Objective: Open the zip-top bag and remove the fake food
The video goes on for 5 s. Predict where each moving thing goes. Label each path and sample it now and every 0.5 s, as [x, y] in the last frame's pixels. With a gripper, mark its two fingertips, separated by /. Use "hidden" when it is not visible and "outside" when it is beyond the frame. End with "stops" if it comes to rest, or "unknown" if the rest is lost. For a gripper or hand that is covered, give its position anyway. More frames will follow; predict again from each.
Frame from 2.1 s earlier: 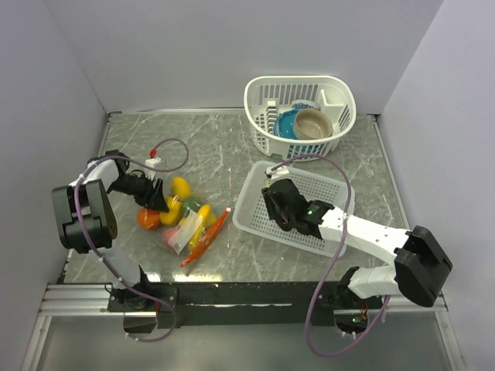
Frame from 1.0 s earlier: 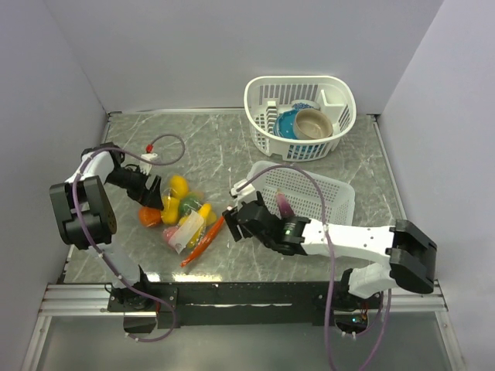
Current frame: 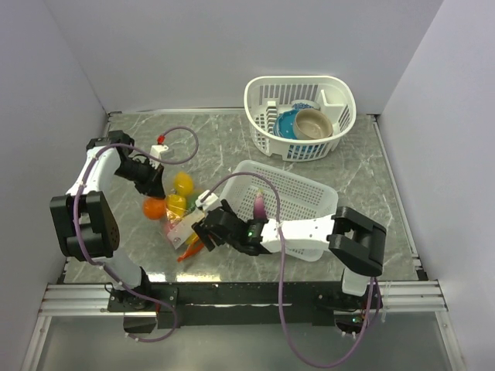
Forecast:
shallow white perforated basket: [278, 210] [277, 210] [301, 226] [298, 211] stops
purple eggplant: [260, 211] [256, 213] [290, 223] hidden hidden [291, 206] stops
yellow banana: [195, 231] [201, 224] [200, 223] [200, 223] [200, 222] [198, 222] [194, 225] [192, 227] [195, 223] [204, 222] [223, 218]
yellow pear-like fruit: hidden [206, 217] [207, 216] [207, 216] [206, 216] [205, 215] hidden hidden hidden hidden [207, 207]
pink peach: [172, 229] [173, 230] [171, 227] [172, 228] [171, 228] [170, 227] [169, 227] [170, 228] [175, 229] [184, 228] [183, 225]
green and orange mango: [194, 201] [197, 201] [196, 200] [196, 200] [196, 199] [196, 198] [195, 198] [193, 199] hidden [195, 193] [193, 191]
robot's right gripper: [204, 236]/[221, 222] [240, 243]/[251, 236] [257, 238]/[263, 236] [253, 201]/[256, 201] [229, 197]/[256, 190] [213, 232]/[218, 229] [186, 239]/[197, 231] [180, 238]/[200, 226] [187, 223]/[201, 217] [204, 227]/[211, 224] [220, 233]/[227, 229]

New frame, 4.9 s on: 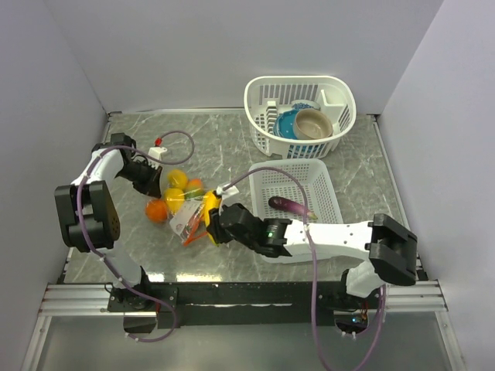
purple eggplant: [291, 206] [291, 206] hidden [282, 198] stops
yellow banana: [210, 217] [261, 219] [286, 221] [277, 231] [273, 235] stops
yellow pear-like fruit: [208, 207] [207, 207] [207, 207] [207, 207] hidden [207, 199] hidden hidden hidden [219, 206] [243, 199]
pink peach: [183, 225] [183, 226] [183, 226] [183, 226] [183, 225] [179, 221] [180, 222] [182, 221] [182, 221] [184, 217] [195, 220]
round orange fruit: [157, 210] [153, 209] [153, 209] [153, 209] [154, 209] [153, 209] [153, 210] [154, 211] [155, 211] [156, 202] [164, 202]
robot's left gripper: [161, 196]/[161, 196] [158, 195]/[158, 195] [158, 196]/[158, 196] [158, 196]/[158, 196] [159, 196]/[159, 196] [158, 196]/[158, 196] [158, 197]/[158, 197] [158, 197]/[158, 197] [158, 197]/[158, 197] [158, 193]/[158, 193] [166, 178]/[166, 178]
robot's right gripper: [209, 228]/[216, 224] [266, 198]/[275, 198] [273, 196]/[300, 199] [225, 219]/[228, 218] [195, 223]/[206, 218] [181, 208]/[206, 200] [206, 219]/[229, 211] [194, 211]/[217, 204] [197, 210]/[216, 204] [209, 219]/[226, 213] [224, 231]/[241, 224]

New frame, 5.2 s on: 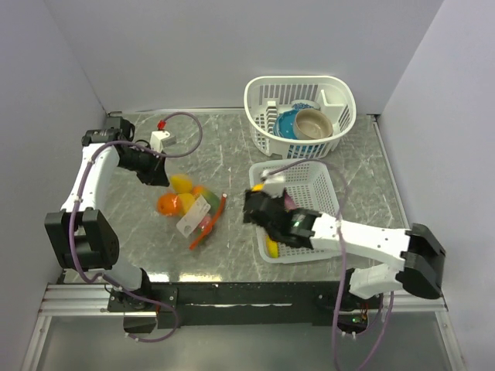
yellow pear-like fruit: [260, 194] [307, 230] [304, 237] [298, 239] [296, 240] [299, 241] [299, 241] [299, 239] [299, 237] [299, 235] [297, 231]
pink peach: [203, 223] [210, 225] hidden hidden hidden hidden [306, 202] stops
yellow bell pepper: [186, 204] [187, 206] [186, 207] [185, 208] [187, 210] [192, 211] [198, 211] [196, 210] [194, 206] stops
green and orange mango: [206, 197] [208, 199] [207, 199] [206, 200] [206, 201] [209, 202] [216, 203] [214, 201] [213, 199] [210, 196] [209, 194]
round orange fruit: [169, 204] [168, 211] [166, 212] [163, 212] [162, 213] [165, 213] [172, 213] stops
yellow lemon: [181, 184] [182, 190] [181, 191] [180, 192] [179, 192] [183, 192] [190, 192] [189, 191] [188, 188] stops
robot's left gripper: [170, 184]/[170, 184] [170, 188]/[170, 188] [165, 198]/[165, 198] [164, 197]/[164, 197] [164, 198]/[164, 198] [166, 197]/[166, 197] [175, 197]/[175, 197] stops
robot's right gripper: [248, 206]/[267, 205] [276, 202]/[302, 207] [219, 221]/[244, 211] [201, 233]/[222, 219] [206, 229]/[224, 217] [261, 177]/[285, 181] [248, 196]/[275, 195] [218, 227]/[234, 219] [210, 212]/[229, 204] [210, 212]/[222, 206] [224, 222]/[226, 221]

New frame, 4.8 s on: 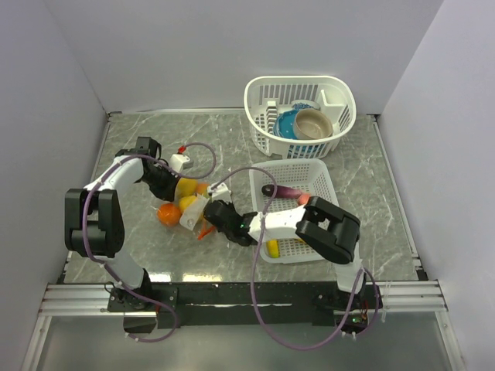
yellow bell pepper: [190, 206] [193, 205] [197, 206] [197, 210] [198, 216] [196, 215] [197, 218] [212, 214] [280, 193] [287, 198] [287, 198]
round orange fruit: [169, 214] [171, 210] [175, 203] [175, 207] [173, 215] stops
yellow lemon: [186, 187] [189, 185] [191, 184] [191, 188] [195, 192] [194, 191] stops
robot's left gripper: [174, 200]/[174, 200] [175, 193]/[175, 193] [177, 183]/[177, 183] [183, 187]/[183, 187] [181, 206]/[181, 206] [183, 205]/[183, 205] [184, 210]/[184, 210] [183, 208]/[183, 208] stops
robot's right gripper: [219, 217]/[224, 215] [217, 223]/[230, 217] [214, 212]/[233, 204] [208, 217]/[227, 209] [204, 225]/[223, 215] [189, 230]/[208, 218] [187, 230]/[203, 219] [206, 228]/[221, 219] [265, 196]/[290, 200] [243, 210]/[252, 209] [206, 230]/[212, 227]

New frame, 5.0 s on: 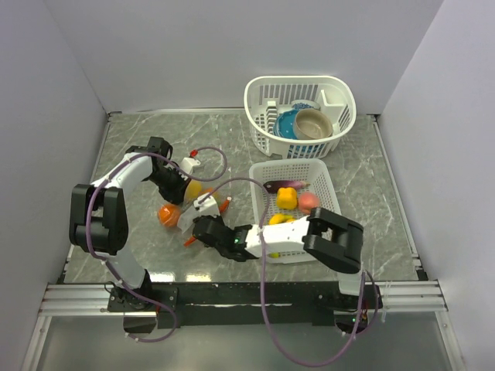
clear zip-top bag with orange zipper: [193, 211] [190, 207] [189, 206] [193, 207] [200, 207] [203, 209] [204, 210] [199, 211] [197, 209] [198, 207] [203, 202]
green and orange mango: [211, 201] hidden hidden hidden hidden hidden [225, 212] [227, 210] [225, 210] [223, 202] [247, 181]
round orange fruit: [169, 215] [168, 216] [169, 216] [175, 215] [191, 209] [197, 210] [200, 211] [193, 211] [190, 209] [190, 205] [192, 199]
yellow lemon: [191, 190] [190, 188] [190, 188] [195, 190] [205, 191] [203, 193] [208, 189] stops
robot's left gripper: [183, 205]/[183, 205] [183, 205]/[183, 205] [182, 206]/[182, 206] [182, 202]/[182, 202] [187, 177]/[187, 177] [186, 189]/[186, 189] [185, 192]/[185, 192] [177, 199]/[177, 199] [175, 195]/[175, 195] [176, 194]/[176, 194] [180, 184]/[180, 184]
robot's right gripper: [204, 230]/[211, 226] [193, 211]/[216, 203] [194, 212]/[213, 205] [208, 215]/[219, 211] [222, 223]/[243, 216] [210, 222]/[229, 212] [218, 225]/[238, 216] [220, 223]/[240, 215] [217, 225]/[236, 216] [219, 220]/[234, 214] [244, 191]/[262, 189]

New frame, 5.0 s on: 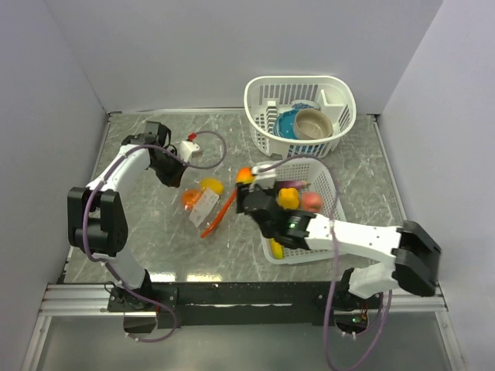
clear zip-top bag with orange zipper: [203, 202] [203, 204] [200, 208] [191, 204] [186, 202] [186, 202] [190, 205] [194, 211] stops
green and orange mango: [247, 181] hidden hidden [290, 230] [291, 233] [291, 234] [291, 234] [291, 234] hidden [291, 232] [291, 232]
round orange fruit: [192, 199] [193, 196] [188, 203] [186, 202] [184, 201] [186, 204] hidden hidden [261, 192] [270, 199] [273, 202]
robot's left gripper: [179, 186]/[179, 186] [185, 176]/[185, 176] [181, 191]/[181, 191] [173, 195]/[173, 195] [174, 195]/[174, 195] [175, 195]/[175, 195] [186, 200]/[186, 200] [185, 201]/[185, 201] [181, 197]/[181, 197] stops
robot's right gripper: [238, 193]/[257, 190] [278, 209]/[303, 211] [242, 195]/[271, 194] [226, 216]/[245, 210] [208, 203]/[226, 196] [197, 207]/[218, 198] [178, 212]/[199, 200] [191, 217]/[208, 208] [230, 200]/[251, 194] [262, 199]/[289, 199] [214, 213]/[214, 213]

